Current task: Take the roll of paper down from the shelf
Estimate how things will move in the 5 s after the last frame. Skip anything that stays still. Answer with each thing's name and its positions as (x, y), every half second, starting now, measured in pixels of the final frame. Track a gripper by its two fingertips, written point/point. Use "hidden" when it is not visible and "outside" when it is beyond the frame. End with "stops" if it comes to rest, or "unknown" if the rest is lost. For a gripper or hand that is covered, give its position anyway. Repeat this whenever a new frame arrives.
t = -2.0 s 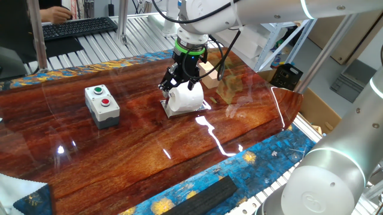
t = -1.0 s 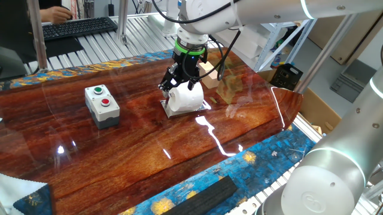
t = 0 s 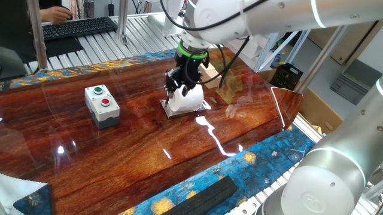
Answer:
gripper: (168, 97)/(184, 94) (175, 96)/(175, 96) (175, 97)/(175, 97) (176, 97)/(176, 97) (176, 97)/(176, 97) (177, 95)/(177, 95) (182, 93)/(182, 93) (185, 91)/(185, 91) (183, 86)/(187, 89) (184, 84)/(188, 87) (185, 79)/(190, 86)

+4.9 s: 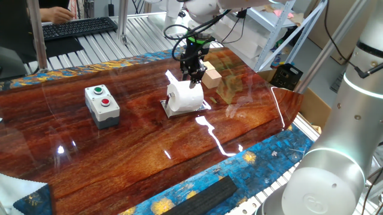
white paper roll: (186, 97) (186, 97) (186, 97) (186, 97) (186, 97) (186, 97) (186, 97) (188, 96) (191, 95) (193, 95) (195, 95)
gripper: (185, 82)/(189, 86) (184, 77)/(190, 86) (181, 74)/(193, 89) (180, 77)/(192, 92) (179, 81)/(191, 97) (179, 84)/(191, 100) (179, 83)/(190, 99) (180, 84)/(192, 98) (183, 82)/(196, 95) (188, 82)/(201, 95) (190, 83)/(202, 95)

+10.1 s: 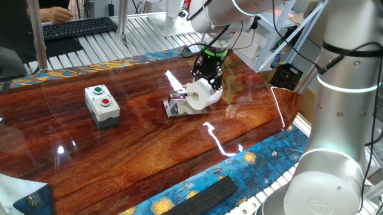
white paper roll: (203, 94) (203, 93) (205, 91) (206, 86) (206, 87) (207, 87) (207, 86) (207, 86) (207, 86) (209, 86) (212, 87)
gripper: (196, 83)/(211, 93) (195, 82)/(210, 93) (198, 79)/(210, 90) (200, 75)/(212, 87) (199, 75)/(213, 86) (199, 76)/(214, 86) (199, 75)/(214, 85) (200, 75)/(213, 86) (200, 75)/(212, 86) (201, 75)/(214, 86) (205, 77)/(219, 88)

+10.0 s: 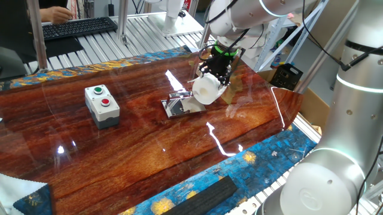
white paper roll: (209, 88) (210, 88) (210, 88) (209, 88) (209, 88) (209, 88) (208, 87) (208, 85) (208, 85) (209, 83) (210, 81)
gripper: (202, 78)/(218, 88) (203, 78)/(218, 89) (204, 78)/(219, 88) (202, 79)/(219, 88) (202, 79)/(218, 88) (201, 79)/(218, 88) (201, 78)/(218, 85) (200, 77)/(217, 84) (200, 78)/(218, 82) (200, 77)/(218, 80) (202, 75)/(220, 77)

